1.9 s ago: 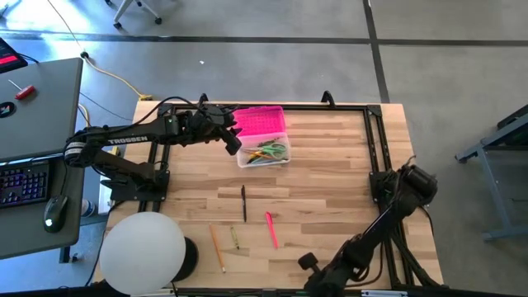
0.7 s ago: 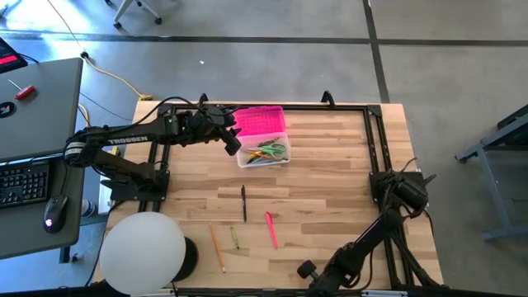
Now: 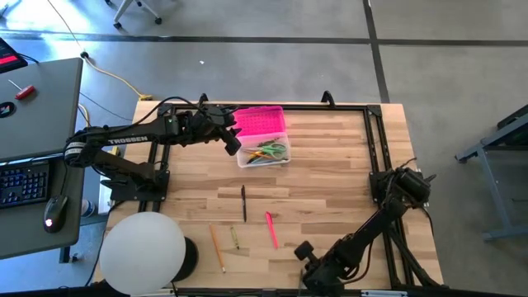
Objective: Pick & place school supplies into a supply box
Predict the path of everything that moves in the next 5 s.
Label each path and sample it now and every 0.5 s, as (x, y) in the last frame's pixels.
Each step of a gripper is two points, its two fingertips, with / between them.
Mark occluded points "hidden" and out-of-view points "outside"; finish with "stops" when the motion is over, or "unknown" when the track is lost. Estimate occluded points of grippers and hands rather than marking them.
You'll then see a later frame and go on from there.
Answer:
gray pen: (301, 283) (290, 279) (284, 275) (284, 275) (284, 275) (284, 275) (284, 275) (284, 275) (284, 275) (284, 273) (291, 263)
robot's right gripper: (307, 276)/(307, 276) (298, 279)/(298, 279) (279, 265)/(279, 265) (280, 265)/(280, 265) (281, 267)/(280, 267) (284, 276)/(280, 274) (286, 280)/(281, 279) (285, 277)/(281, 276) (286, 276)/(283, 275) (284, 267)/(284, 267) (292, 256)/(292, 256)

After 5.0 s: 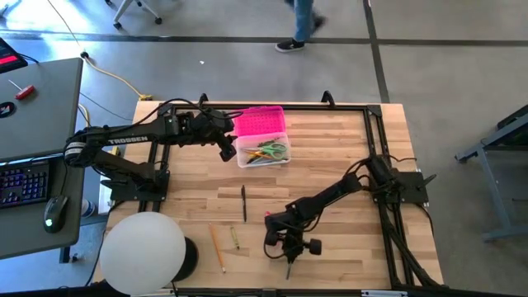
gray pen: (291, 263) (291, 216) (277, 156) (268, 142) stops
pink pen: (271, 229) (271, 229) (271, 229) (271, 229) (271, 229) (271, 229) (271, 229) (271, 229) (271, 229) hidden (290, 223)
robot's right gripper: (292, 256)/(292, 256) (294, 221)/(294, 221) (274, 151)/(273, 150) (268, 147)/(268, 147) (265, 151)/(265, 148) (261, 194)/(259, 190) (275, 233)/(271, 229) (268, 232)/(266, 228) (270, 227)/(268, 222) (274, 222)/(271, 218) (288, 226)/(286, 222)

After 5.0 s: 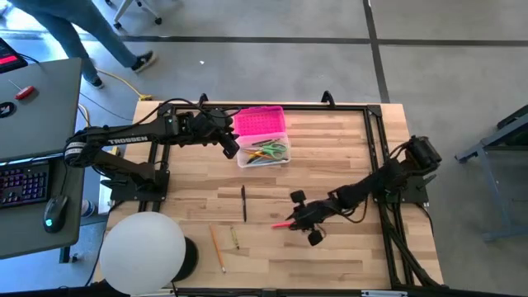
pink pen: (290, 223) (290, 226) (290, 224) (290, 224) (272, 178) (262, 156) (258, 154) stops
robot's left gripper: (234, 129)/(239, 136) (234, 128)/(240, 134) (233, 126)/(239, 132) (233, 125)/(239, 132) (234, 125)/(239, 132) (236, 124)/(241, 131) (234, 125)/(239, 132) (228, 156)/(231, 164) (218, 186)/(223, 193) (207, 204)/(214, 209) (204, 218)/(212, 222)
robot's right gripper: (288, 226)/(286, 222) (295, 225)/(294, 220) (296, 225)/(294, 220) (290, 224)/(289, 223) (270, 176)/(270, 174) (260, 153)/(260, 151) (257, 162)/(256, 155) (259, 200)/(256, 194) (258, 201)/(256, 195) (259, 202)/(256, 196) (264, 204)/(262, 198)

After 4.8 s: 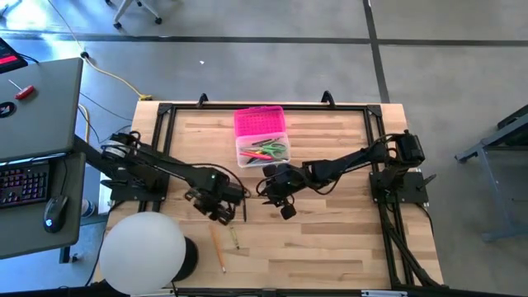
orange pencil: (217, 248) (217, 248) (217, 248) (216, 248) (217, 236) (219, 217) (221, 199) (221, 199) (221, 199) (221, 199) hidden
robot's left gripper: (205, 215)/(212, 220) (209, 226)/(217, 229) (206, 228)/(214, 231) (206, 228)/(214, 231) (216, 222)/(217, 222) (225, 197)/(226, 197) (229, 180)/(232, 181) (229, 180)/(233, 183) (229, 184)/(233, 187) (224, 188)/(229, 190) (224, 187)/(229, 189)

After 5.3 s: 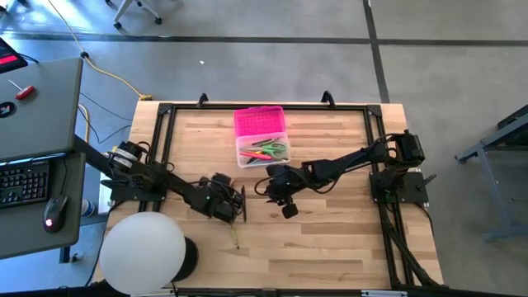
orange pencil: hidden hidden hidden (222, 198) (222, 198) (222, 197) hidden (214, 183) (214, 184) (216, 183) (219, 182)
robot's left gripper: (225, 185)/(229, 187) (226, 183)/(231, 186) (225, 185)/(229, 187) (227, 183)/(232, 186) (230, 184)/(231, 185) (236, 171)/(236, 171) (223, 161)/(227, 163) (230, 162)/(234, 166) (220, 171)/(224, 175) (220, 176)/(223, 179) (223, 175)/(226, 177)

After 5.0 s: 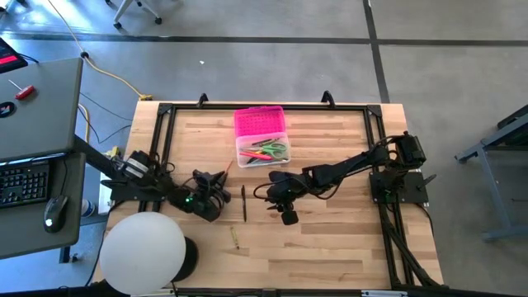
robot's left gripper: (223, 175)/(226, 177) (226, 177)/(226, 177) (228, 178)/(230, 179) (228, 178)/(232, 181) (231, 182)/(234, 184) (229, 188)/(231, 189) (225, 184)/(230, 188) (220, 172)/(225, 176) (217, 170)/(222, 173) stops
robot's right gripper: (267, 209)/(265, 203) (267, 209)/(265, 203) (267, 209)/(265, 203) (267, 210)/(265, 203) (268, 212)/(266, 206) (269, 213)/(266, 207) (260, 222)/(256, 216) (246, 221)/(242, 216) (249, 217)/(244, 213) (252, 221)/(251, 221) (252, 222)/(248, 219)

